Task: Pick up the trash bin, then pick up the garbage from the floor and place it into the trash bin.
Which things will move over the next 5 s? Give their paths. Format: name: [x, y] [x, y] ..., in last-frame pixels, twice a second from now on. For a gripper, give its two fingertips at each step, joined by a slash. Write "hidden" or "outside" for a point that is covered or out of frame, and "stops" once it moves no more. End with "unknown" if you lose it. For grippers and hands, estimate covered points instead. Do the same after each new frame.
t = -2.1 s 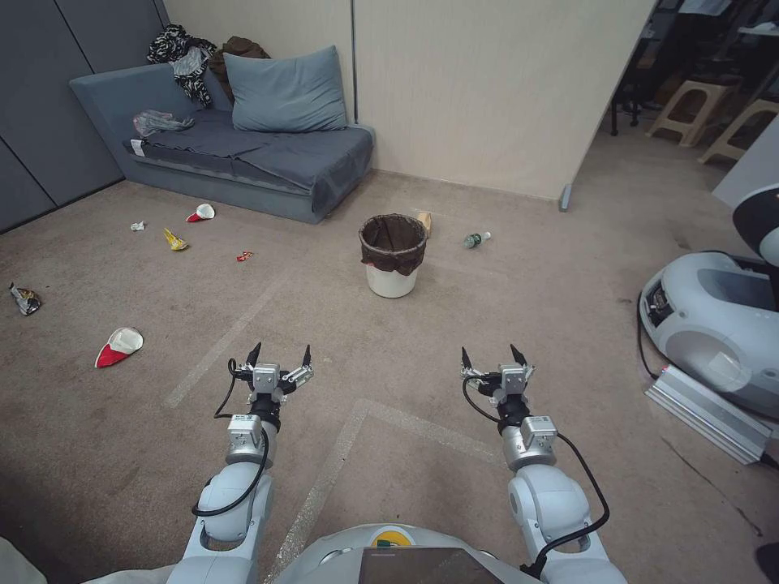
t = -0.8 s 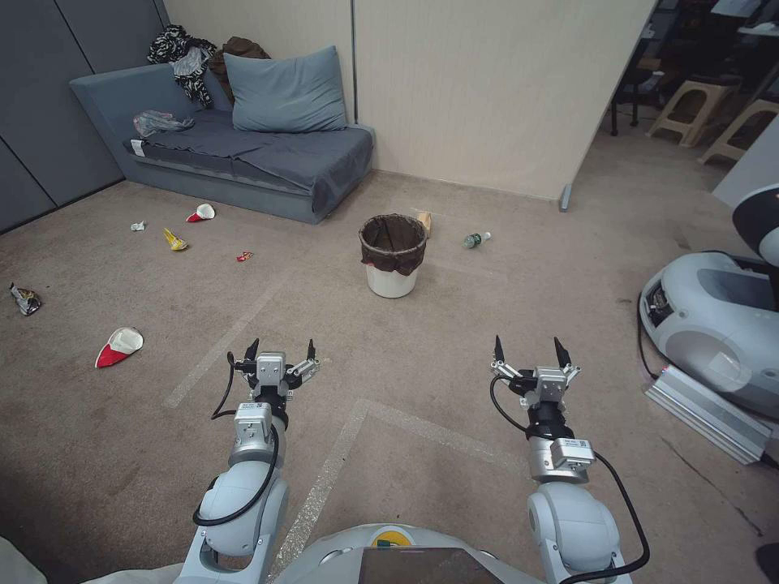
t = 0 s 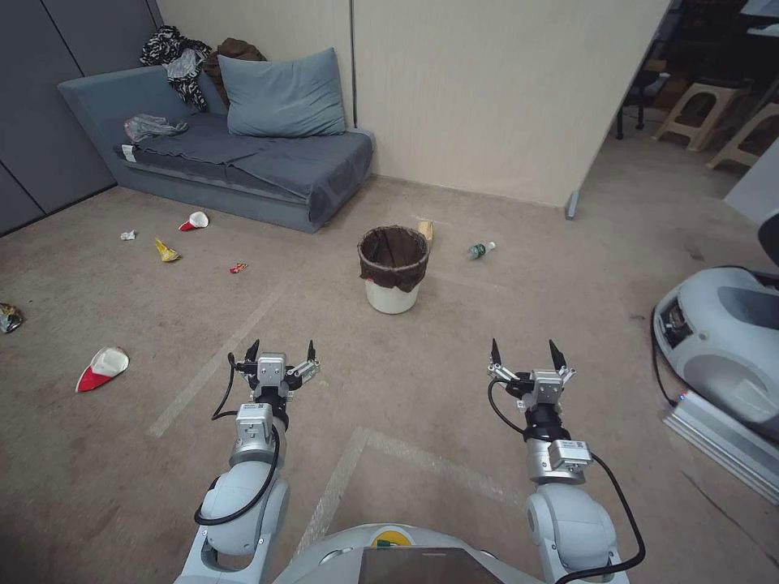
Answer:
white trash bin with dark liner: [393, 269] [396, 301] [399, 333] stops
plastic bottle with green label: [481, 251] [491, 274] [502, 297] stops
brown paper bag: [425, 235] [430, 255] [435, 275] stops
robot's left gripper: [262, 340]/[314, 340] [265, 340]/[316, 341] [268, 341]/[319, 342] [300, 345]/[348, 345] [347, 319]/[383, 318] [352, 302]/[384, 300] [370, 293]/[398, 287] [369, 305]/[397, 298] [361, 307]/[390, 300] [346, 315]/[376, 307] [350, 321]/[380, 313]
robot's right gripper: [549, 341]/[495, 339] [548, 342]/[494, 340] [548, 339]/[493, 339] [547, 338]/[492, 339] [537, 335]/[484, 339] [536, 337]/[483, 340] [535, 343]/[483, 346] [534, 347]/[482, 350] stops

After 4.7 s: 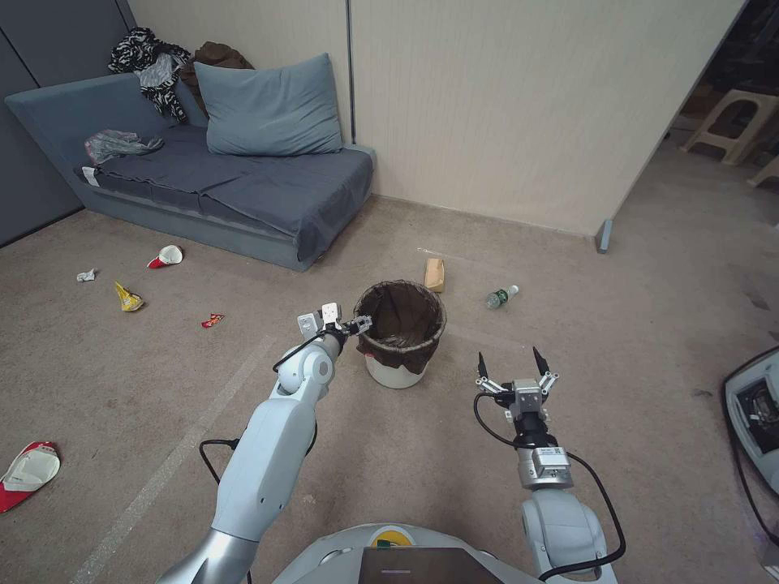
white trash bin with dark liner: [399, 333] [400, 333] [402, 335] [402, 337] [398, 338] [389, 340] [376, 348] [373, 355] stops
plastic bottle with green label: [502, 297] [502, 297] [503, 298] [504, 299] [503, 298] [502, 297] [502, 297] [502, 297] [505, 309] [515, 336] [526, 363]
brown paper bag: [435, 275] [435, 275] [436, 276] [436, 276] [436, 276] [435, 275] [435, 275] [435, 275] [436, 285] [441, 308] [445, 333]
robot's left gripper: [344, 318]/[374, 310] [355, 323]/[384, 315] [368, 326]/[381, 323] [372, 330]/[373, 329] [368, 331]/[369, 330] [352, 313]/[353, 312] [332, 316]/[334, 316] [324, 328]/[326, 328] stops
robot's right gripper: [532, 348]/[480, 352] [532, 349]/[480, 354] [532, 350]/[480, 355] [530, 349]/[479, 354] [532, 345]/[480, 348] [526, 340]/[474, 343] [533, 337]/[480, 340] [544, 339]/[490, 338] stops

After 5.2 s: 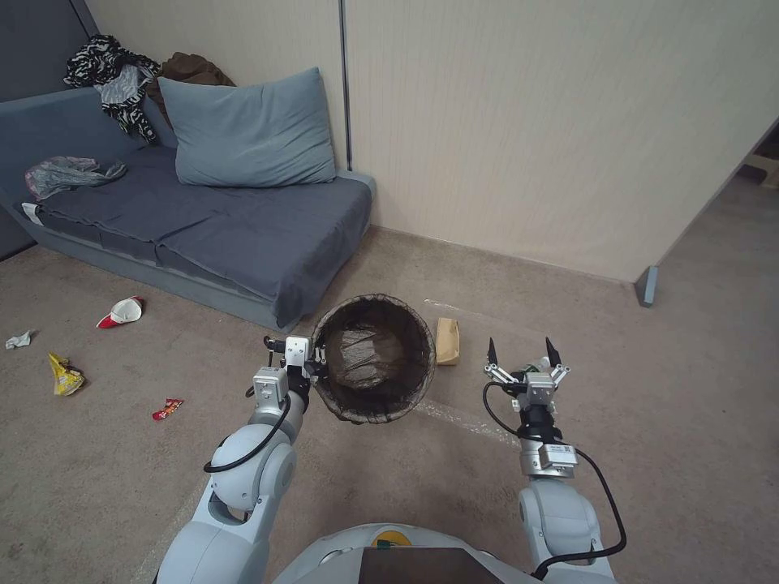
white trash bin with dark liner: [372, 359] [372, 361] [374, 364] [375, 366] [375, 367] [375, 371] [374, 374] [375, 376] [374, 375] [374, 375] [379, 380]
plastic bottle with green label: [529, 374] [529, 372] [529, 372] [529, 372] [529, 372] [529, 372] [529, 372] [529, 371] [528, 365] [528, 358] [526, 282]
robot's left gripper: [325, 332]/[326, 332] [325, 333]/[326, 333] [327, 336]/[328, 336] [328, 338]/[329, 338] [327, 340]/[329, 340] [327, 341]/[329, 342] [328, 346]/[329, 346] stops
robot's right gripper: [545, 340]/[492, 339] [559, 332]/[509, 324] [551, 361]/[511, 342] [528, 376]/[493, 356] [537, 372]/[501, 353] [538, 378]/[502, 361] [540, 376]/[505, 362] [536, 372]/[506, 359] [532, 371]/[520, 366] [530, 367]/[524, 364] [539, 318]/[532, 315]

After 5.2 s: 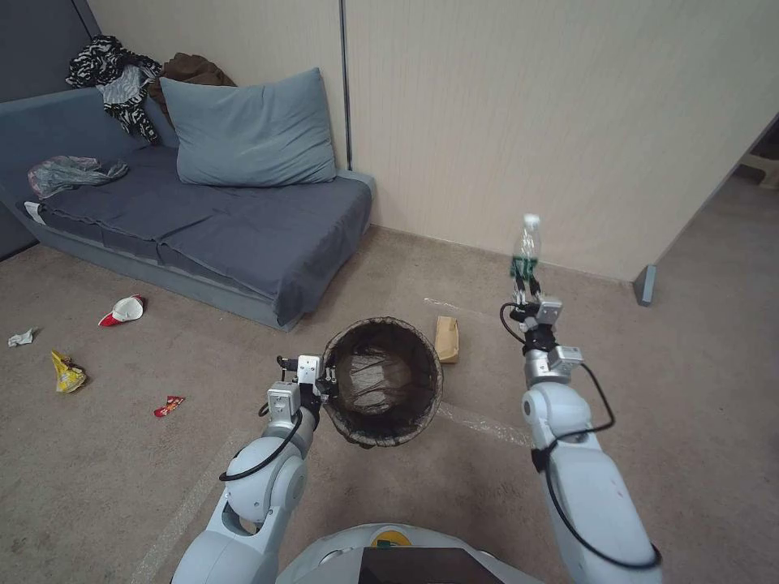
plastic bottle with green label: [525, 252] [423, 280] [374, 326] [370, 350] [378, 379] [383, 401] [377, 401] stops
brown paper bag: [447, 339] [447, 339] [447, 339] [447, 339] [447, 339] [447, 339] [447, 339] [447, 340] [450, 356] [453, 367] [453, 367]
robot's right gripper: [534, 282]/[525, 281] [433, 291]/[424, 297] [396, 319]/[388, 326] [384, 343]/[375, 352] [398, 349]/[369, 377] [410, 337]/[374, 374] [532, 297]/[476, 303] [542, 331]/[490, 331] [537, 331]/[487, 332] [538, 330]/[486, 332] [496, 331]/[458, 333]

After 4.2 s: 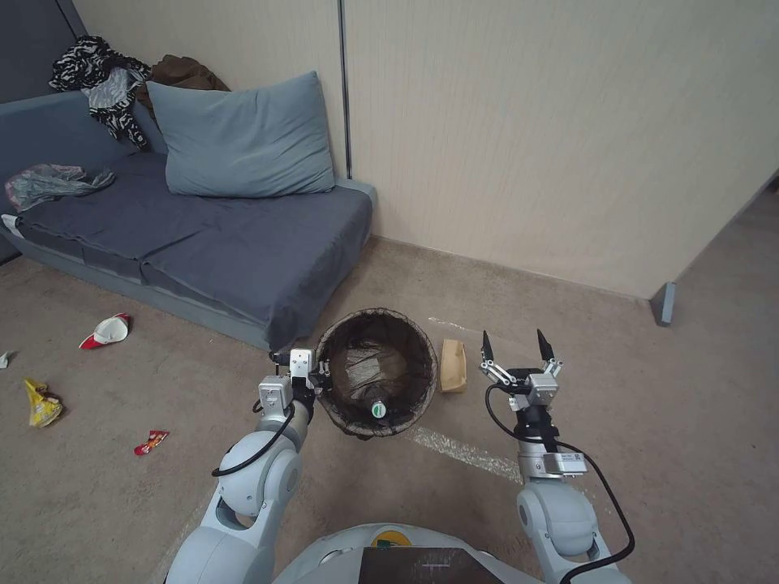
brown paper bag: [453, 366] [453, 367] [453, 367] [453, 367] [453, 367] [452, 367] [451, 368] [449, 324] [448, 269] [396, 296] [373, 350]
robot's right gripper: [537, 331]/[486, 332] [535, 322]/[483, 325] [482, 337]/[447, 338] [467, 354]/[435, 358] [469, 362]/[438, 366] [460, 363]/[446, 365] [455, 362]/[455, 362] [457, 355]/[457, 355] [466, 270]/[466, 270] [400, 299]/[400, 299] [383, 341]/[383, 341]

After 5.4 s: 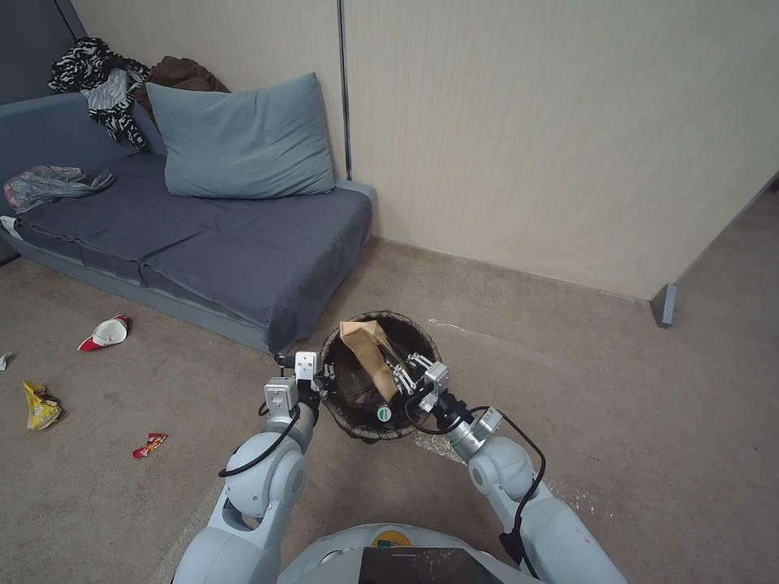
brown paper bag: [371, 358] [370, 366] stops
robot's right gripper: [386, 341]/[378, 347] [394, 333]/[369, 356] [477, 288]/[427, 307] [526, 332]/[476, 332] [521, 331]/[472, 332] [520, 327]/[472, 328] stops

